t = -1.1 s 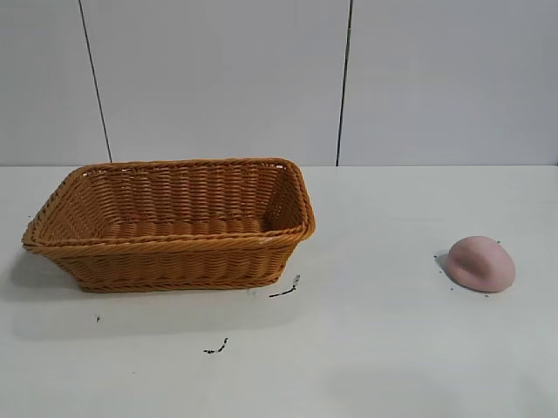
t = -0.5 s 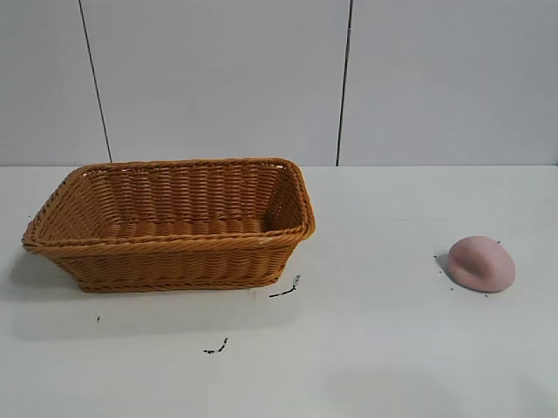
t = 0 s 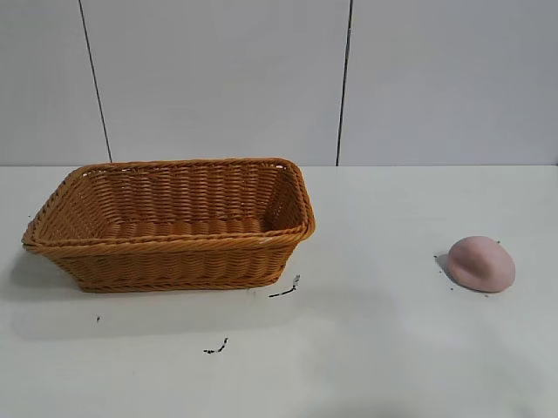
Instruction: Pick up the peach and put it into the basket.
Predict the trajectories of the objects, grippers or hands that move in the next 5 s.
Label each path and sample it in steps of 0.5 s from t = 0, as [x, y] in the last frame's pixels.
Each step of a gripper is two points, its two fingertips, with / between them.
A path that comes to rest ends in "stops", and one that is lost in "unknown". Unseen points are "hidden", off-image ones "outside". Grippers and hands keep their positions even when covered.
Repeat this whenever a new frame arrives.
pink peach: [481, 264] [481, 264] [481, 264] [481, 264] [482, 264] [489, 213] [471, 83] [320, 59] [213, 148] [189, 207] [176, 233]
black robot gripper: outside outside [469, 172]/[555, 170] [447, 249]/[528, 246] [451, 271]/[517, 268] [486, 220]/[503, 209] [467, 90]/[485, 78] [318, 66]/[333, 53] [212, 158]/[223, 145] [184, 208]/[208, 193] [169, 184]/[245, 167]

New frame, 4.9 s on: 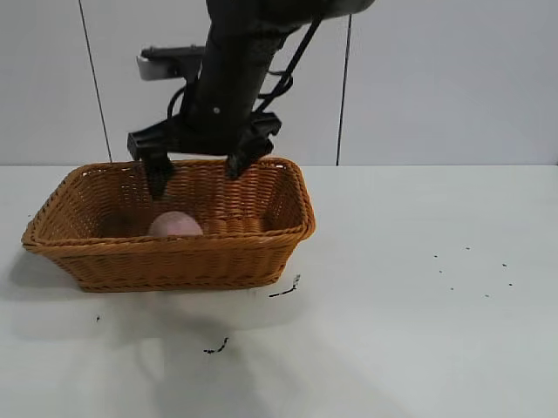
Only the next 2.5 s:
black robot gripper: [157, 199]/[233, 179] [237, 114]/[311, 110] [358, 120]/[434, 119] [433, 116]/[512, 118] outside outside

